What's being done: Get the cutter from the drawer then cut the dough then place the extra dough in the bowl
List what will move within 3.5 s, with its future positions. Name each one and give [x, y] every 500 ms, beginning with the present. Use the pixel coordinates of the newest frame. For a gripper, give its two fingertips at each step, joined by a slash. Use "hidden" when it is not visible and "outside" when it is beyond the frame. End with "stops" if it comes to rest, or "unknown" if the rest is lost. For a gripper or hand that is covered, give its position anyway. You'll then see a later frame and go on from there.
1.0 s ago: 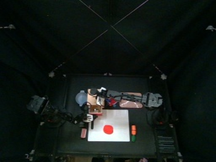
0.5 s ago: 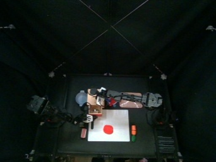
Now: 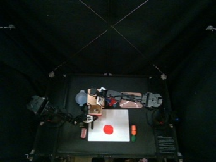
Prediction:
left gripper: [98, 118]/[97, 117] [98, 121]/[97, 120] [93, 123]/[93, 119] [89, 125]/[88, 118] [86, 126]/[86, 117] stops
right gripper: [96, 97]/[96, 99] [94, 97]/[94, 99] [95, 103]/[95, 105] [95, 108]/[96, 111] [96, 111]/[96, 114] [96, 111]/[96, 113] [96, 111]/[96, 113] [97, 110]/[97, 111]

